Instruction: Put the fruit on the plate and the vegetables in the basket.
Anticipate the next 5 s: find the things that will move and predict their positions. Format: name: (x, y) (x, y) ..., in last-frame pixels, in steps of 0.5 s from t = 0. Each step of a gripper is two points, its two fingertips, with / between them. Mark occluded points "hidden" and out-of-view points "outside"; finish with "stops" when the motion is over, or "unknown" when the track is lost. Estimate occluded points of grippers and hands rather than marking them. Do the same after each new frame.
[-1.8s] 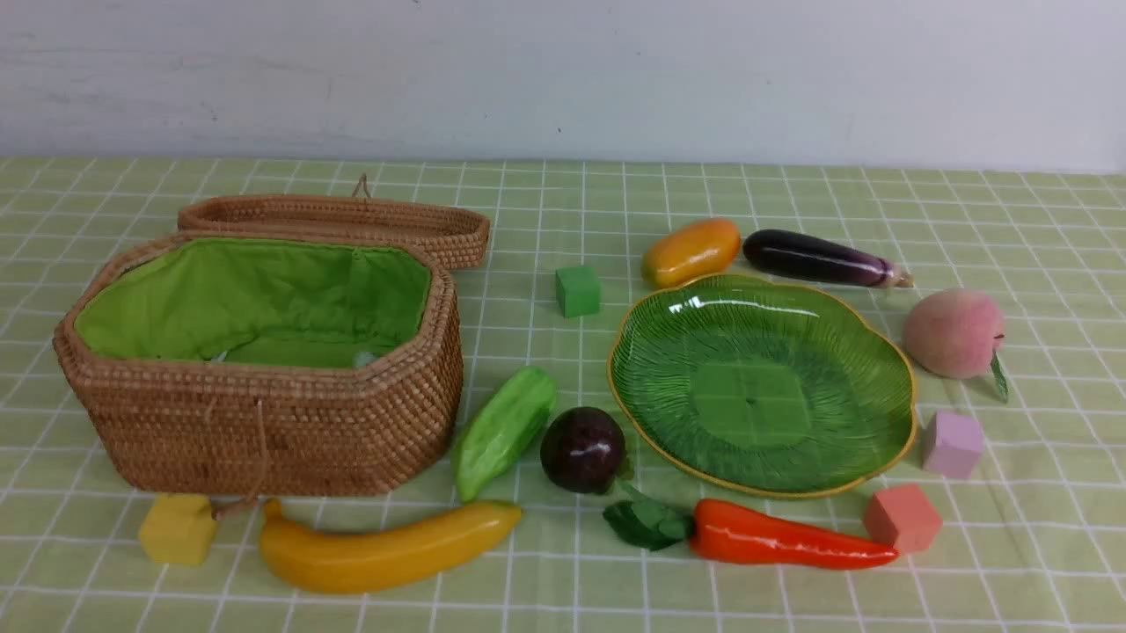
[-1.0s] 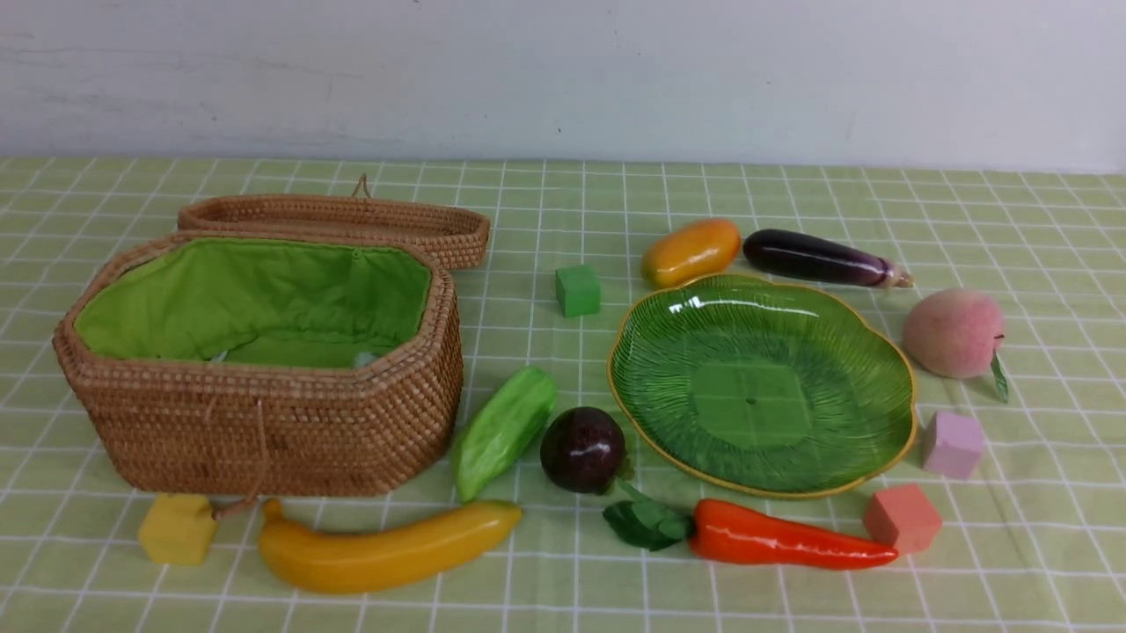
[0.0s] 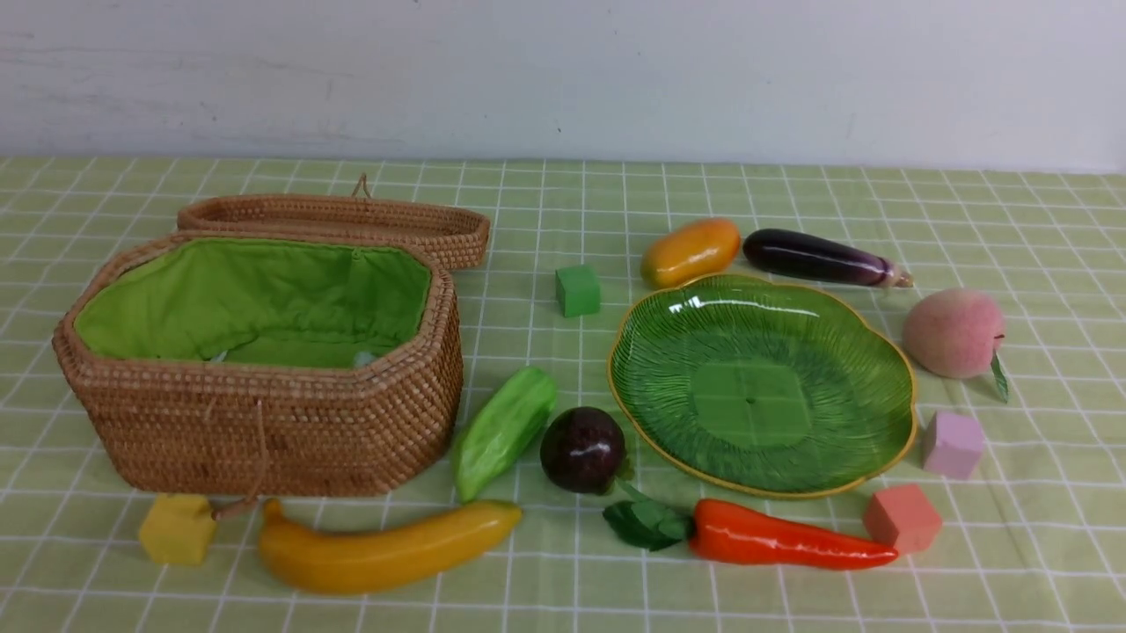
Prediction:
yellow banana: (387, 550) (387, 550) (387, 550) (387, 550) (387, 550) (385, 556) (375, 557) (502, 465) (661, 397) (786, 359) (769, 421)
robot's left gripper: outside (216, 567)/(216, 567) (333, 526)/(333, 526) (347, 537)/(368, 591) (389, 505)/(403, 585) (387, 551)/(392, 604) (375, 556)/(378, 603) (475, 496)/(497, 541) (809, 277)/(848, 302) (785, 329)/(830, 375) (747, 281)/(784, 305)

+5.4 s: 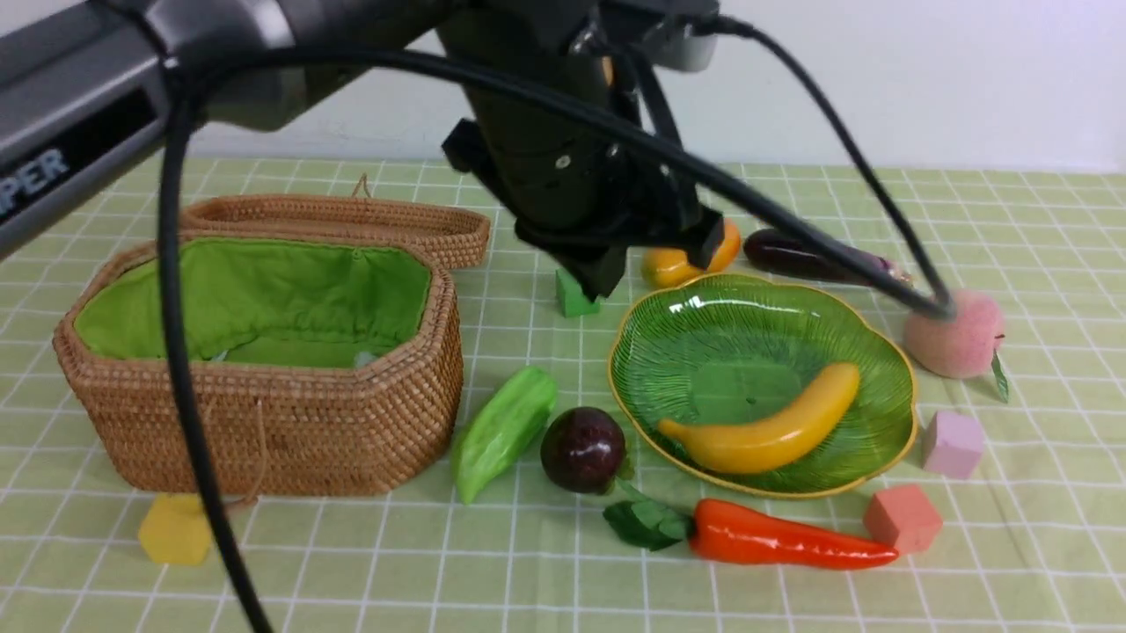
dark purple mangosteen: (584, 450) (584, 450) (584, 450) (584, 453) (582, 459) (547, 452) (628, 414) (733, 370) (769, 351) (789, 334) (747, 329)
robot's left gripper: (604, 281)/(604, 281) (552, 470)/(567, 484) (600, 379)/(593, 467) (594, 401)/(584, 479) (610, 426)/(597, 499) (570, 430)/(564, 502) (661, 274)/(693, 352) (705, 324)/(750, 384) (707, 281)/(762, 353) (602, 368)/(626, 382) (516, 352)/(574, 414)

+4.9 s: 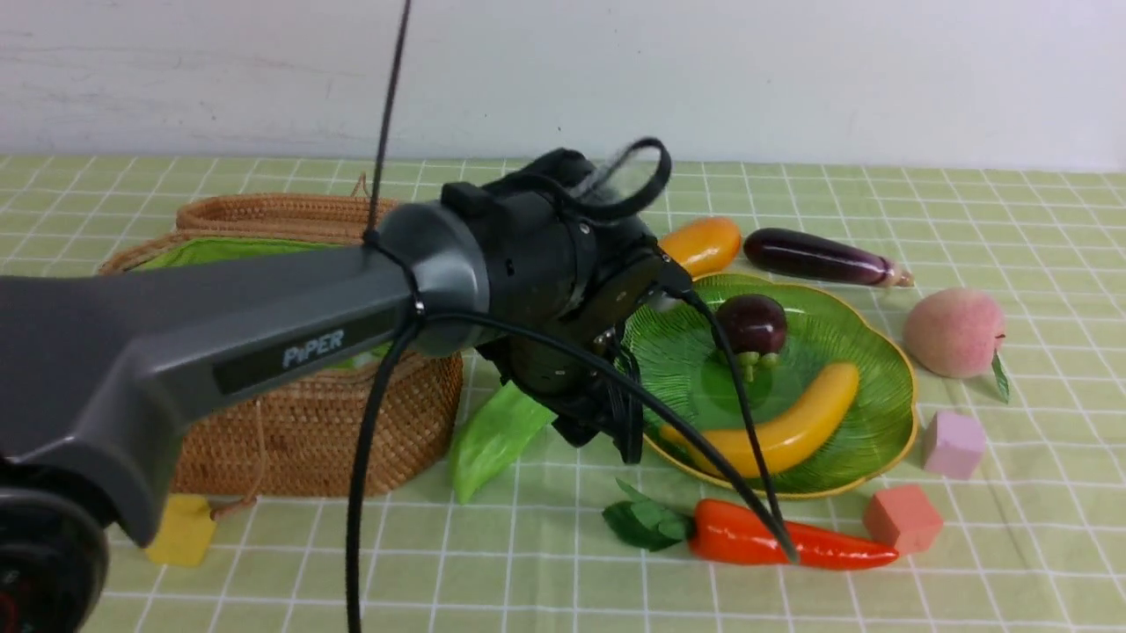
light green gourd: (503, 431) (503, 431) (500, 432) (500, 431) (500, 400) (480, 327) (263, 297) (200, 321) (232, 369) hidden hidden
robot's left gripper: (521, 367)/(574, 420) (519, 367)/(562, 426) (499, 376)/(540, 432) (494, 384)/(527, 430) (554, 363)/(598, 412) (493, 226)/(558, 282) (221, 195)/(264, 250) (224, 225)/(276, 294) (200, 187)/(229, 198) (126, 531)/(126, 531) (154, 558)/(154, 558)
robot's right gripper: outside outside outside outside outside outside outside outside outside (969, 560)/(973, 554) (891, 544)/(899, 531)

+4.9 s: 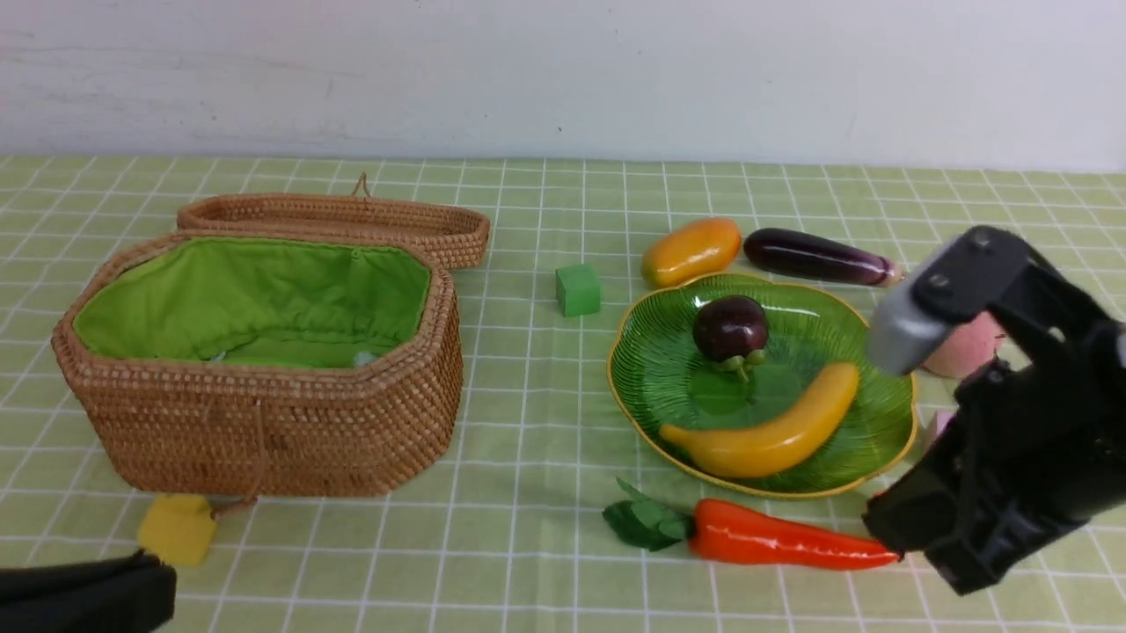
orange carrot with leaves: (753, 535) (753, 535) (752, 546) (753, 563) (758, 577) (615, 413) (352, 221) (237, 192) hidden hidden hidden
robot's left gripper: (156, 590)/(156, 590) (156, 561)/(156, 561) (160, 575)/(160, 575) (161, 581)/(161, 581) (163, 591)/(163, 591) (139, 512)/(139, 512) (47, 349)/(47, 349) outside (18, 427)/(19, 428) (132, 578)/(133, 579) (277, 565)/(278, 567)
robot's right gripper: (877, 532)/(883, 524) (840, 612)/(856, 535) (825, 600)/(835, 533) (802, 619)/(812, 561) (807, 630)/(813, 595) (736, 534)/(749, 493) (365, 294)/(386, 253) (299, 266)/(323, 231) (334, 309)/(381, 233) (760, 66)/(760, 65) (1066, 248)/(1074, 247)

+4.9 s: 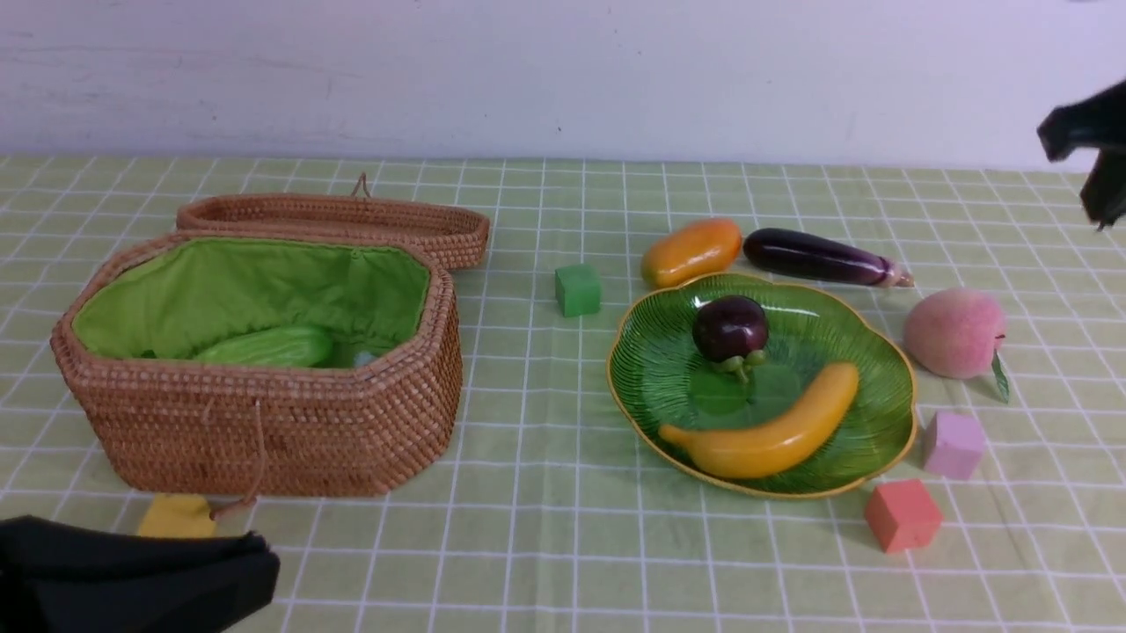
pink peach: (955, 334) (955, 334) (955, 334) (955, 334) (955, 335) (955, 336) (859, 292) (795, 345) (783, 362) stops
robot's left gripper: (259, 572)/(260, 574) (297, 541)/(298, 543) (289, 530)/(291, 532) (289, 530)/(291, 533) (287, 529)/(289, 532) (287, 529)/(289, 532) (288, 531)/(290, 534) (289, 536)/(291, 539) (289, 537)/(292, 543) (292, 548)/(294, 551) (293, 550)/(293, 550)
robot's right gripper: (1088, 209)/(1092, 209) (970, 284)/(1031, 278) (941, 321)/(1029, 324) (921, 307)/(1002, 318) (910, 330)/(983, 341) (919, 335)/(993, 340) (823, 293)/(893, 296) (766, 344)/(833, 343) (769, 310)/(848, 309) (889, 197)/(930, 186) (892, 249)/(925, 224)

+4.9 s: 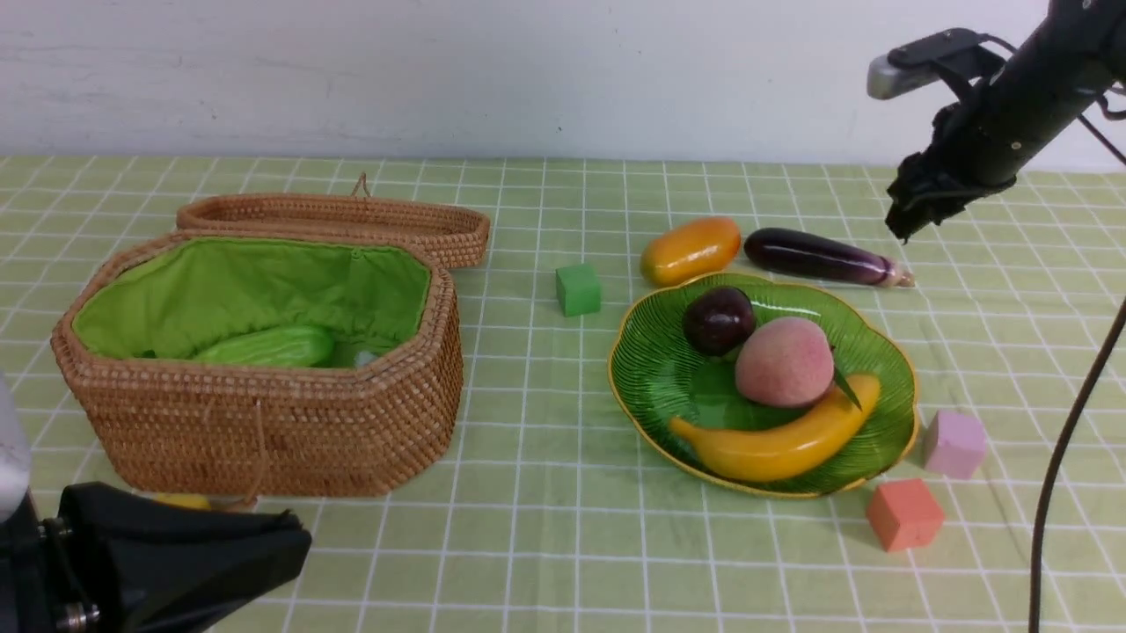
purple eggplant: (823, 258) (823, 258) (820, 262) (829, 249) (839, 236) (746, 210) (500, 164) (365, 208) (305, 312) (281, 353) (281, 353)
robot's left gripper: (293, 550)/(293, 550) (291, 539)/(291, 539) (297, 545)/(297, 545) (288, 326)/(288, 326) (281, 307)/(281, 308) (273, 357)/(274, 359) (123, 324)/(125, 325) outside outside outside outside
robot's right gripper: (894, 228)/(926, 214) (841, 291)/(870, 250) (834, 287)/(863, 247) (832, 288)/(853, 259) (842, 287)/(861, 266) (879, 195)/(903, 182) (630, 85)/(661, 70) (283, 273)/(312, 237) (270, 299)/(319, 229) (448, 178)/(482, 144) (731, 130)/(765, 131)

